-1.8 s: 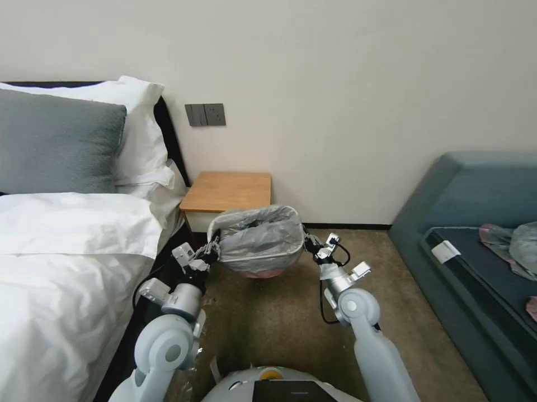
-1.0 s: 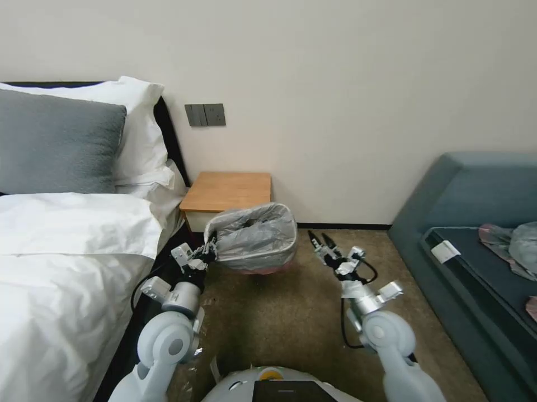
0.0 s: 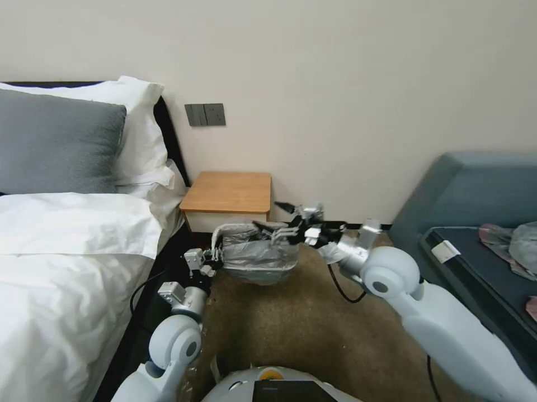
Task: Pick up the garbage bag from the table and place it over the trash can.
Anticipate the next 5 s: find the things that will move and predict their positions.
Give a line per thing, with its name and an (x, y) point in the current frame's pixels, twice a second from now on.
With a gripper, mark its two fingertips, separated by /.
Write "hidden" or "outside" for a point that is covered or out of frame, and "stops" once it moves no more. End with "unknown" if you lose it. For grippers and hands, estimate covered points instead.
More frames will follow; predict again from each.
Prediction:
light green trash can: (255, 253) (258, 256) (260, 258) (263, 258) (266, 259) (269, 259) stops
translucent garbage bag: (256, 249) (259, 251) (261, 253) (264, 254) (267, 255) (270, 257) (272, 259) stops
robot's left gripper: (219, 237)/(221, 236) (224, 237)/(225, 237) (224, 236)/(226, 236) (226, 234)/(227, 234) (231, 234)/(233, 234) (237, 234)/(239, 235) (240, 234)/(242, 235) (243, 237)/(245, 238) stops
robot's right gripper: (274, 204)/(254, 223) (248, 230)/(239, 247) (242, 247)/(241, 248) (248, 252)/(248, 252) (253, 252)/(253, 252) (255, 254)/(255, 254) (257, 254)/(257, 254) (257, 253)/(257, 253) (258, 251)/(258, 251) (261, 258)/(261, 258) (258, 255)/(258, 255)

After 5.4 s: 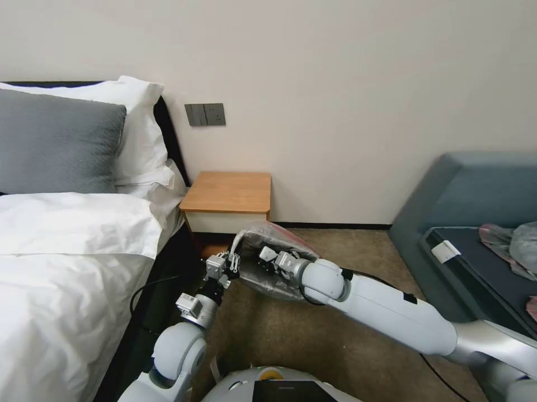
light green trash can: (270, 263) (267, 262) (261, 263) (260, 271) (265, 286) (264, 290) stops
translucent garbage bag: (273, 260) (268, 259) (262, 260) (261, 269) (266, 285) (265, 287) stops
robot's left gripper: (240, 238)/(242, 239) (237, 240)/(239, 241) (226, 247)/(228, 247) (227, 257)/(228, 257) (235, 275)/(236, 275) (232, 281)/(234, 281) (228, 283)/(237, 282) (214, 277)/(237, 274) (188, 255)/(218, 254) (177, 265)/(208, 265) (182, 270)/(213, 270)
robot's right gripper: (258, 255)/(258, 255) (259, 258)/(259, 258) (270, 250)/(266, 254) (317, 236)/(297, 246) (336, 238)/(303, 246) (340, 236)/(306, 242) (338, 235)/(305, 242) (338, 237)/(306, 244) (359, 259)/(326, 263) (371, 270)/(336, 269) (371, 274)/(336, 272)

